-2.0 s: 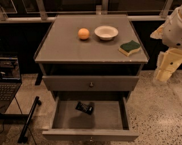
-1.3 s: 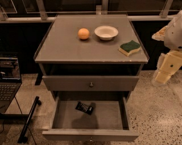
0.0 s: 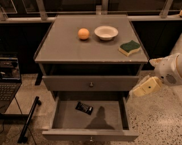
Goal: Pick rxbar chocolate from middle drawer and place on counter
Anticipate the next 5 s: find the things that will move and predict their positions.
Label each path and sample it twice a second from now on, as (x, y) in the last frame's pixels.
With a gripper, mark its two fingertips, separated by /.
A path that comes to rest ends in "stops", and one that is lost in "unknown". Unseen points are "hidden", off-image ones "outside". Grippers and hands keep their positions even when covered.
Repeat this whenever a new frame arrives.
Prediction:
robot gripper with yellow fingers: (150, 61)/(131, 94) (144, 72)/(124, 106) (140, 77)/(119, 111) (137, 80)/(115, 113) (133, 82)/(111, 114) (127, 82)/(104, 112) (122, 79)/(100, 105) (120, 80)/(99, 106) (120, 83)/(97, 107) (112, 91)/(91, 113) (106, 96)/(87, 118)

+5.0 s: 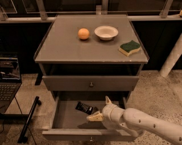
robot gripper with yellow fingers: (106, 96)/(87, 118) (107, 98)/(87, 119) (104, 99)/(85, 119) (100, 100)/(82, 119) (96, 101)/(79, 120) (93, 101)/(77, 120) (92, 103)/(76, 121) (90, 104)/(78, 118) (88, 104)/(79, 116) (87, 104)/(81, 112) (87, 105)/(82, 111)

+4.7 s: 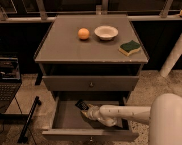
black rxbar chocolate bar: (83, 106) (83, 107) (83, 107) (87, 107) (90, 107) (92, 107) (91, 108) (92, 109) (95, 107) (96, 105) (94, 102)
robot gripper with yellow fingers: (87, 105)/(81, 111) (87, 105)/(82, 112) (88, 105)/(82, 112) (91, 105)/(86, 112) (94, 104)/(90, 112) (96, 104)/(92, 112) (95, 105)/(92, 112) (96, 105)/(94, 114) (98, 104)/(96, 113) (99, 101)/(97, 111) (97, 97)/(95, 109)

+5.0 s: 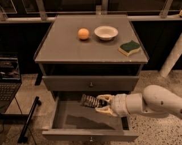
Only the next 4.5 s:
black rxbar chocolate bar: (94, 102) (90, 87) (86, 71) (78, 60) (72, 51) (74, 47) (77, 43) (82, 46) (84, 49) (84, 49)
robot gripper with yellow fingers: (97, 97)/(95, 109) (93, 81)/(91, 94) (89, 65)/(88, 78) (80, 53)/(79, 66) (74, 44)/(72, 56) (77, 41)/(75, 53) (81, 39)/(77, 49) (86, 42)/(81, 51) (88, 46)/(83, 54) (88, 46)/(83, 54)

